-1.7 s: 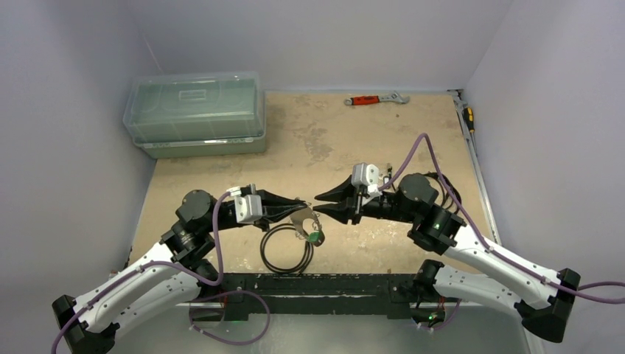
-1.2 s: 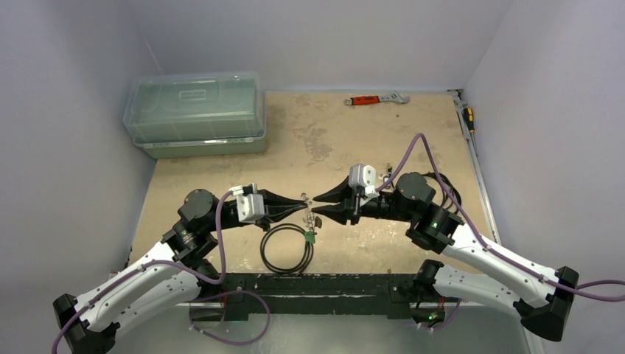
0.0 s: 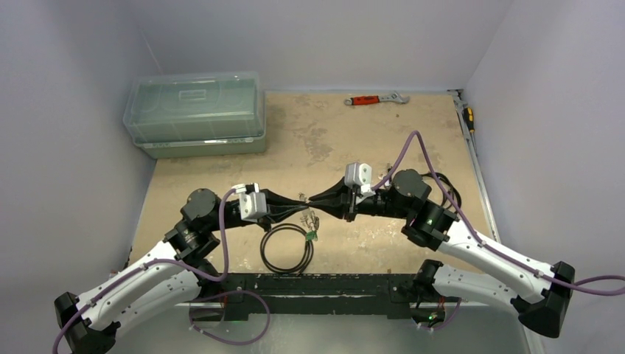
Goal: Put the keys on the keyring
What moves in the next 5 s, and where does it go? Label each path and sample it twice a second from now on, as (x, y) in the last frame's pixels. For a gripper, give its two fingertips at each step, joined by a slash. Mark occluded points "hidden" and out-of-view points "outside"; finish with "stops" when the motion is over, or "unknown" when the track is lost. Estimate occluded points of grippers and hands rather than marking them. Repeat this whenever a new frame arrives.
large metal keyring plate: (308, 215) (304, 213) (300, 203) (299, 202) (304, 209) stops
key with green tag: (311, 235) (308, 233) (301, 223) (296, 223) (300, 230) (300, 227) (301, 225) (310, 222) (312, 220) (305, 221) (302, 222)
robot's left gripper: (308, 204)/(308, 205) (298, 186)/(306, 220) (284, 186)/(290, 206) (286, 187)/(289, 198) (296, 188)/(298, 195) (296, 184)/(299, 197) (298, 188)/(300, 200) (302, 190)/(303, 195) (299, 184)/(302, 197) (298, 185)/(300, 195) (302, 189)/(303, 192)
robot's right gripper: (308, 203)/(308, 200) (304, 202)/(304, 202) (295, 183)/(295, 183) (300, 191)/(300, 191) (300, 195)/(300, 195) (303, 194)/(303, 194) (302, 190)/(302, 190) stops

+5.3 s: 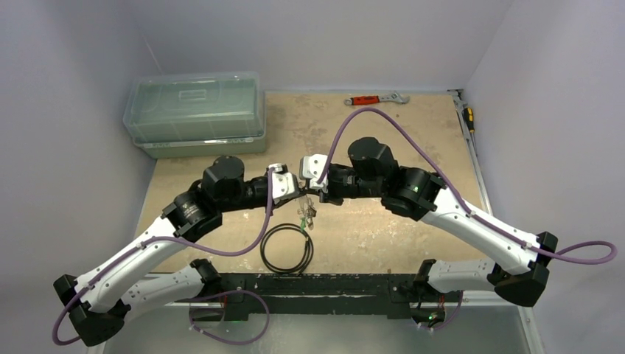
large metal keyring plate: (306, 206) (305, 210) (307, 214) (310, 218) (319, 221) (316, 215) (312, 210) (291, 212) (288, 211) (300, 213) (302, 212)
key with green tag: (305, 222) (307, 231) (307, 231) (306, 234) (305, 231) (312, 228) (319, 224) (288, 222) (286, 226) (305, 229) (307, 230)
robot's left gripper: (305, 192)/(305, 193) (301, 196)/(301, 198) (296, 199)/(297, 201) (297, 201)/(298, 203) (297, 200)/(298, 201) (296, 193)/(302, 213) (282, 190)/(287, 208) (288, 195)/(290, 204) (295, 195)/(295, 197) (296, 200)/(296, 201) (289, 198)/(289, 199)
robot's right gripper: (302, 190)/(302, 190) (309, 190)/(311, 173) (302, 204)/(301, 195) (296, 201)/(296, 196) (293, 198)/(292, 198) (289, 195)/(289, 195) (290, 193)/(290, 193) (292, 196)/(292, 196) (293, 195)/(293, 195) (303, 197)/(303, 182) (304, 193)/(304, 181)

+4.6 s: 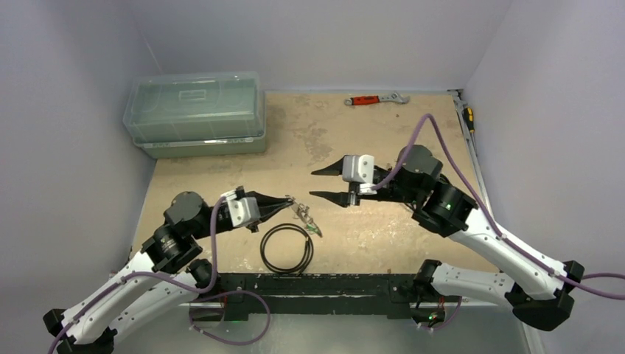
large metal keyring plate: (304, 214) (301, 211) (299, 208) (295, 210) (292, 220) (289, 217) (291, 218) (291, 217) (287, 215) (279, 211) (278, 213)
key with green tag: (311, 229) (305, 230) (300, 231) (294, 236) (287, 242) (288, 238) (290, 239) (292, 239) (291, 235) (289, 231) (286, 231)
key with black tag: hidden hidden hidden hidden hidden (387, 183) (386, 183) (383, 184) (381, 184) (380, 184) (369, 188)
robot's left gripper: (293, 200)/(293, 201) (290, 198)/(291, 200) (295, 197)/(295, 199) (291, 202)/(291, 203) (281, 205)/(281, 206) (280, 204)/(280, 205) (283, 204)/(283, 205) (284, 204)/(284, 206) (274, 197)/(274, 198) stops
robot's right gripper: (309, 191)/(311, 174) (303, 197)/(303, 185) (299, 199)/(298, 188) (305, 184)/(308, 167) (347, 148)/(368, 144) (369, 167)/(386, 172) (377, 167)/(390, 174) (379, 171)/(379, 171) (347, 185)/(353, 185) (374, 170)/(390, 175) (358, 178)/(370, 181)

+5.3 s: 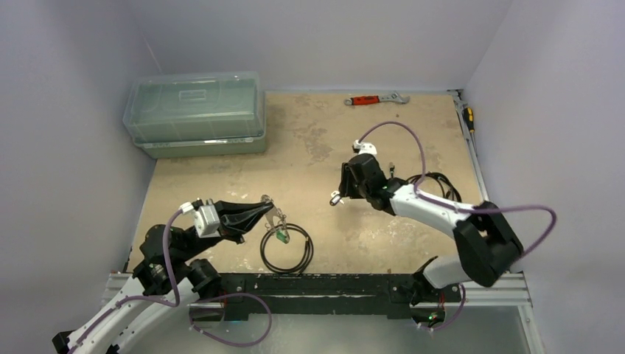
large metal keyring plate: (276, 218) (275, 216) (277, 216) (278, 216) (274, 215) (274, 216) (274, 216) (282, 218) (290, 219) (298, 219) (304, 212)
key with green tag: (281, 235) (282, 233) (285, 233) (286, 232) (282, 232) (281, 233) (280, 235) (286, 239) (292, 242) (298, 244) (308, 235)
key with black tag: (336, 199) (335, 199) (335, 199) (334, 199) (333, 196) (328, 183) (325, 182) (322, 191) (320, 200) (317, 207) (314, 200)
robot's left gripper: (271, 202)/(272, 203) (270, 201)/(271, 203) (270, 201)/(271, 202) (270, 201)/(270, 202) (269, 201)/(269, 203) (269, 201)/(269, 203) (266, 202)/(267, 203) (267, 208)/(268, 210) (284, 214)/(284, 216) (292, 210)/(292, 212) (301, 203)/(301, 205)
robot's right gripper: (340, 187)/(353, 187) (340, 192)/(350, 189) (332, 191)/(341, 187) (335, 194)/(339, 193) (336, 191)/(336, 191) (328, 178)/(328, 178) (322, 173)/(322, 173) (319, 178)/(319, 178) (322, 199)/(322, 199) (320, 199)/(320, 199) (315, 192)/(315, 192)

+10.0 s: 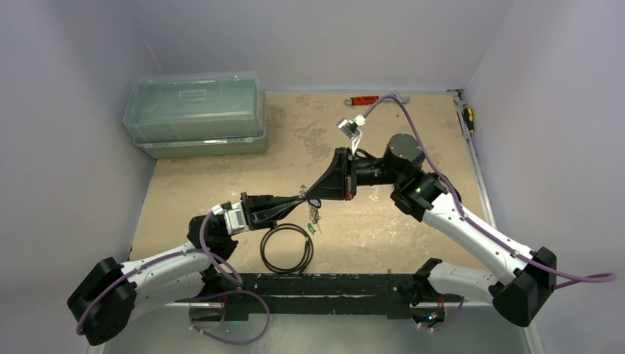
large metal keyring plate: (310, 206) (310, 206) (302, 202) (301, 200) (300, 202) (300, 202) (300, 202) (300, 202) (295, 200) (291, 203) (298, 202)
key with green tag: (312, 228) (312, 228) (302, 225) (304, 221) (304, 223) (302, 225) (302, 224) (305, 222) (301, 220) (297, 221) (307, 217)
key with black tag: (313, 202) (313, 202) (308, 210) (313, 209) (312, 211) (312, 211) (311, 211) (310, 213) (302, 210) (297, 207) (307, 207)
robot's left gripper: (304, 196)/(304, 198) (304, 195)/(304, 197) (294, 192)/(295, 193) (294, 189)/(295, 191) (295, 192)/(295, 193) (293, 193)/(294, 194) (294, 193)/(294, 194) (294, 193)/(294, 194) (289, 191)/(290, 193) (283, 190)/(284, 191) (293, 186)/(294, 187)
robot's right gripper: (305, 194)/(305, 194) (305, 196)/(305, 196) (315, 174)/(316, 173) (325, 192)/(341, 185) (313, 208)/(326, 196) (319, 211)/(322, 205) (318, 211)/(318, 207) (316, 212)/(316, 211) (326, 180)/(326, 180) (327, 189)/(327, 189) (317, 207)/(317, 207)

